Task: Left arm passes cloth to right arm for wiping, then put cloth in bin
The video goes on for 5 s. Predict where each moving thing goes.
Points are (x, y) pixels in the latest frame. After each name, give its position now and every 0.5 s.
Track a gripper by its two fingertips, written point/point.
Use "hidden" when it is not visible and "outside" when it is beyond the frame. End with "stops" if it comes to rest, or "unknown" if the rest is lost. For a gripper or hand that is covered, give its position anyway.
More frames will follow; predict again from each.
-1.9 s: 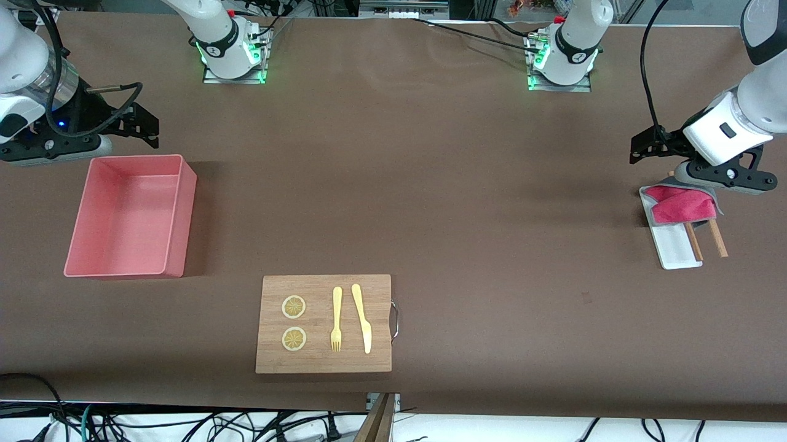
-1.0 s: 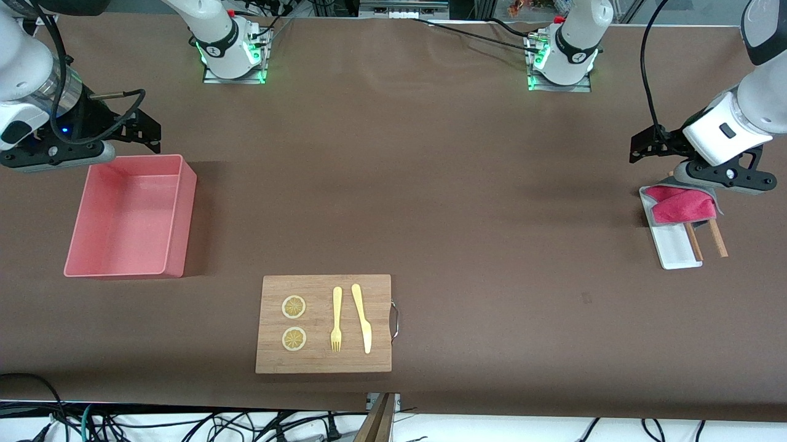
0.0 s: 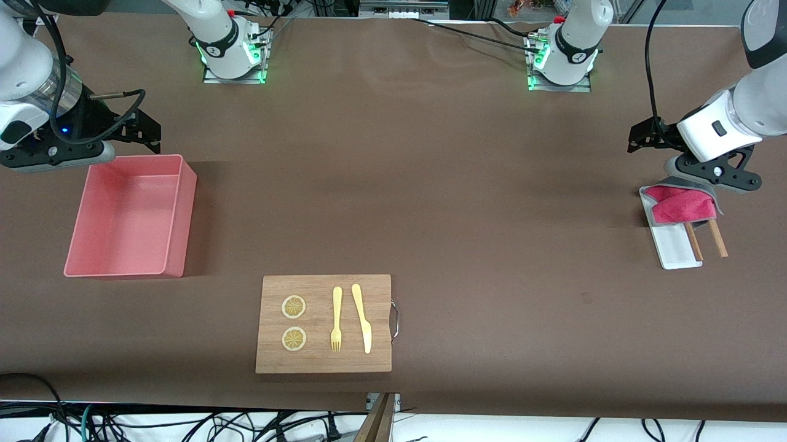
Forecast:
pink and grey cloth: (681, 200) (681, 200) (681, 200) (681, 200) (681, 200) (681, 200) (681, 200) (684, 199) (677, 199) (626, 195) (575, 192)
robot's left gripper: (631, 148)/(675, 161) (663, 147)/(699, 174) (706, 166)/(730, 202) (740, 171)/(754, 206) (724, 184)/(734, 217) (718, 188)/(723, 221) (710, 197)/(711, 210) (713, 199)/(713, 200) (727, 196)/(727, 196) (725, 175)/(725, 175) (617, 168)/(618, 169)
robot's right gripper: (105, 157)/(156, 150) (105, 157)/(156, 150) (105, 157)/(156, 150) (105, 157)/(157, 150) (105, 157)/(157, 150) (105, 159)/(156, 152) (102, 160)/(154, 153) (107, 154)/(158, 146) (120, 147)/(170, 135) (126, 130)/(174, 117) (161, 123)/(202, 100)

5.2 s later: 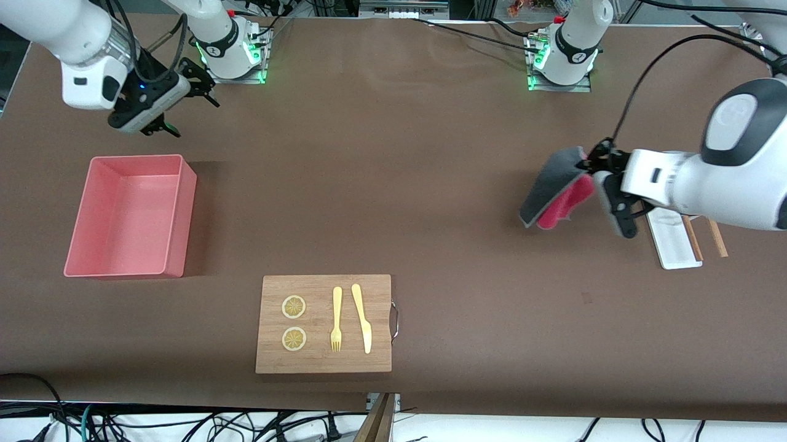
pink and grey cloth: (557, 190) (479, 173) (409, 169) (385, 168) (388, 166) (390, 166) (392, 167) (395, 168) (401, 169) (402, 169) (392, 169)
robot's left gripper: (578, 164)/(578, 165) (485, 143)/(486, 144) (411, 142)/(412, 142) (394, 139)/(395, 139) stops
robot's right gripper: (180, 134)/(216, 106) (239, 164)/(257, 126) (294, 173)/(302, 132) (341, 177)/(349, 137) (357, 183)/(364, 143) (381, 190)/(389, 150) (385, 203)/(394, 165) (374, 217)/(386, 179) (395, 206)/(409, 169) (402, 199)/(407, 184) (388, 191)/(388, 190)

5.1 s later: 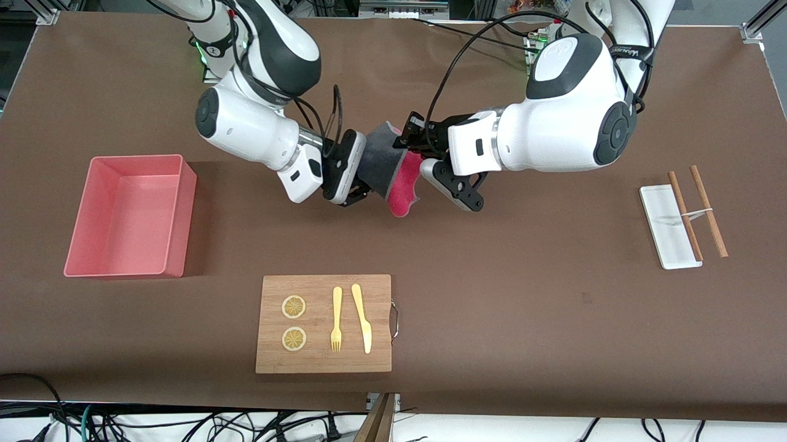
pink and grey cloth: (390, 169) (366, 187) (308, 191) (249, 194) (216, 198) (227, 203) (242, 216) (260, 215) (302, 211) (342, 199) (340, 198)
robot's left gripper: (397, 141)/(397, 142) (390, 133)/(407, 149) (429, 138)/(463, 164) (557, 161)/(598, 180) (623, 176)/(670, 192) (638, 162)/(685, 173) (619, 154)/(665, 164) stops
robot's right gripper: (383, 189)/(383, 188) (358, 180)/(358, 179) (291, 177)/(291, 176) (216, 178)/(217, 177) (201, 168)/(202, 168) (220, 176)/(221, 176) (238, 195)/(239, 195) (268, 196)/(269, 196) (319, 185)/(319, 185) (352, 170)/(353, 170) (340, 172)/(340, 172)

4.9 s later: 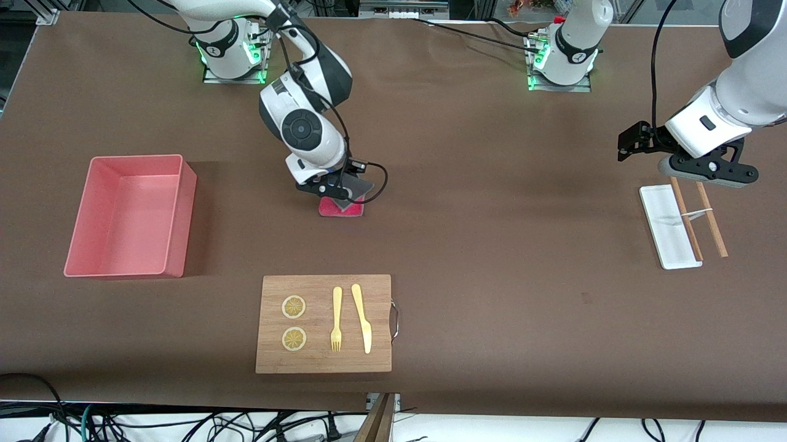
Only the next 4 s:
pink and grey cloth: (344, 198) (324, 200) (274, 208) (224, 217) (179, 207) (137, 201) (146, 215) (153, 221) (153, 221)
robot's right gripper: (347, 169)/(348, 169) (297, 187)/(298, 188) (238, 202)/(239, 202) (203, 198)/(204, 198) (167, 182)/(168, 182) (117, 175)/(118, 175) (98, 176)/(121, 171) (93, 170)/(136, 162) (83, 154)/(132, 147)

